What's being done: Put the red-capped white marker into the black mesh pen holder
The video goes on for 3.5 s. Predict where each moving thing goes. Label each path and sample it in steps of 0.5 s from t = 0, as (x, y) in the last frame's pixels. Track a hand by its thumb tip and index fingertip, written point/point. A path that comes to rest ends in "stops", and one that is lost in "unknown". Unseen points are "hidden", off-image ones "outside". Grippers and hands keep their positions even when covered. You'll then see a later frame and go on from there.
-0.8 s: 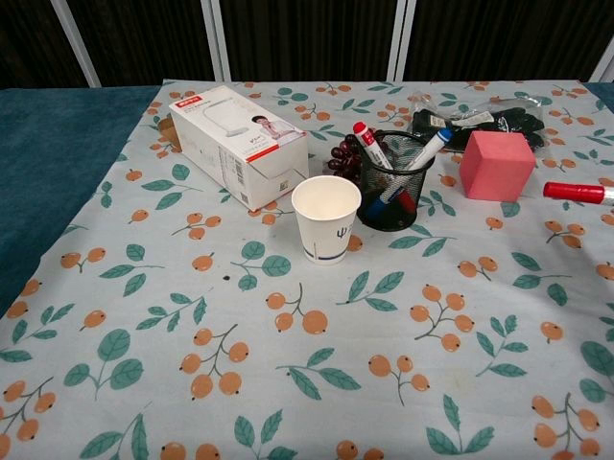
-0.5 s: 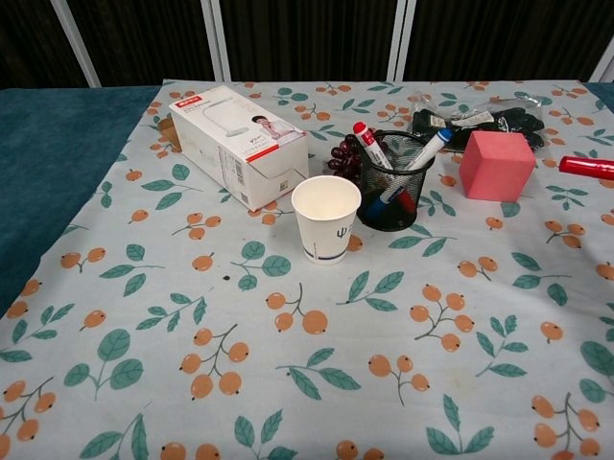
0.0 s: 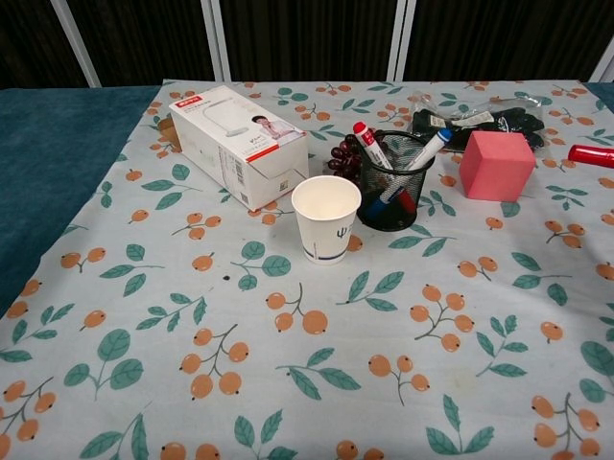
red-capped white marker with green label: (602, 157) (597, 154) (538, 92) (485, 53) (457, 105) (441, 132) (406, 161) (406, 161)
silver five-fingered robot hand: outside outside outside (519, 55)/(505, 29) (489, 98)/(471, 81) (476, 125)/(458, 107) (451, 140)/(395, 72) (487, 126)/(427, 20)

